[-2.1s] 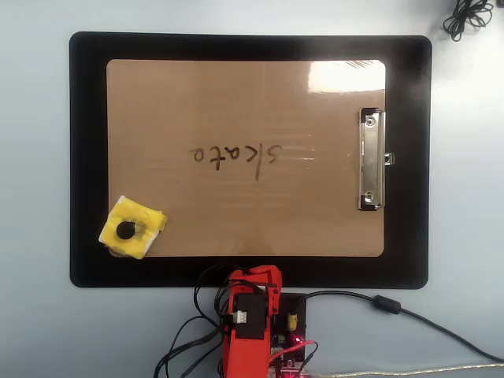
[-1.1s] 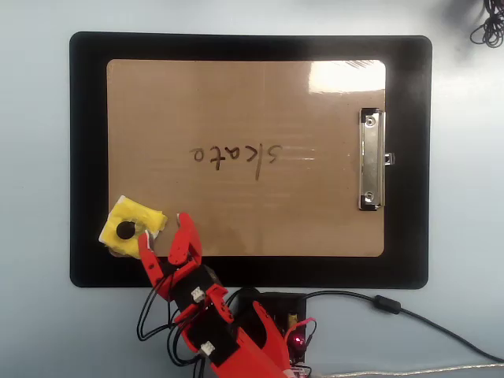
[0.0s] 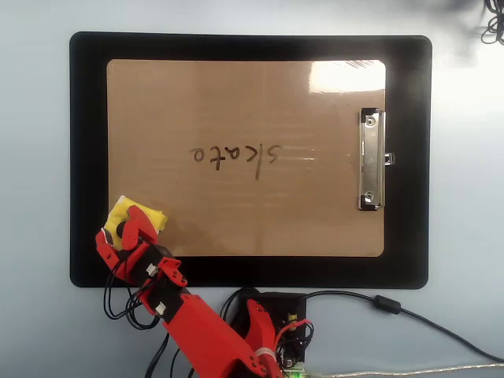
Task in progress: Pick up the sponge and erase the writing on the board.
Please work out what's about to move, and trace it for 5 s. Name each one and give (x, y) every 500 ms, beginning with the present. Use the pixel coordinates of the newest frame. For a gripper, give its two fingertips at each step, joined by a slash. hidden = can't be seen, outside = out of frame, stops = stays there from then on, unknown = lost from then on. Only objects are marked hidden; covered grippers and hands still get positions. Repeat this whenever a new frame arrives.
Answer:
yellow sponge with black knob: (131, 227) (131, 227) (132, 227) (132, 227) (140, 223) (176, 202) (213, 182) (257, 158) (271, 169) (272, 153) (295, 157)
red robot gripper: (103, 231)/(131, 207) (110, 229)/(133, 203) (110, 226)/(132, 200) (117, 235)/(137, 208) (124, 230)/(138, 209) (161, 205)/(179, 190) (199, 179)/(219, 171) (243, 152)/(266, 150) (259, 161)/(282, 162) (260, 143)/(282, 143) (283, 141)/(306, 141)

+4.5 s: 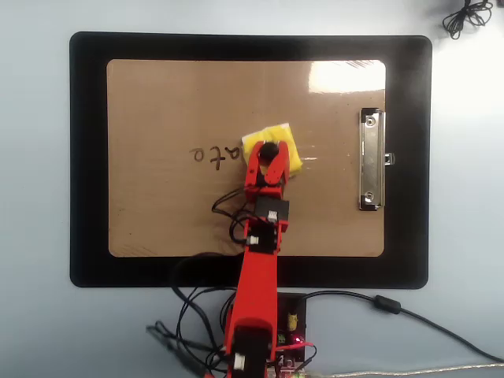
yellow sponge with black knob: (272, 153) (295, 157) (274, 174) (268, 175) (283, 161) (282, 157) (269, 163) (248, 174) (227, 185) (220, 192) (213, 186)
red robot gripper: (260, 143)/(282, 143) (283, 141)/(306, 141) (265, 154)/(282, 154) (259, 156)/(275, 155) (278, 143)/(294, 143) (277, 140)/(293, 141) (263, 146)/(278, 145) (239, 157)/(254, 155) (216, 169)/(231, 165) (209, 176)/(224, 171) (201, 170)/(216, 165)

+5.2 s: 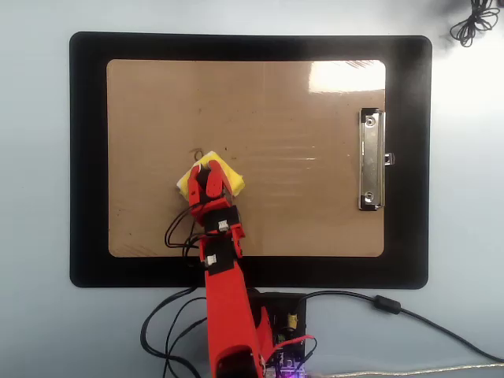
yellow sponge with black knob: (210, 183) (187, 140) (175, 137) (215, 182) (217, 148) (221, 134) (226, 147) (215, 162) (204, 176) (181, 198) (151, 224)
red robot gripper: (198, 166)/(213, 161) (173, 124)/(187, 118) (159, 121)/(173, 114) (200, 167)/(214, 160) (203, 133)/(217, 127) (207, 117)/(222, 112) (213, 130)/(228, 125) (201, 145)/(216, 139) (190, 160)/(204, 154) (166, 183)/(180, 176) (134, 212)/(147, 202)

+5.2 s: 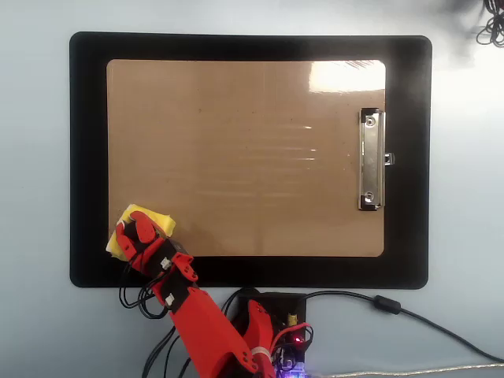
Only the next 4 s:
red robot gripper: (121, 224)/(134, 213) (113, 220)/(127, 209) (112, 220)/(127, 206) (104, 218)/(130, 197) (109, 210)/(140, 190) (204, 207)/(238, 197) (269, 257)/(292, 243) (255, 265)/(272, 256) (241, 272)/(251, 269)

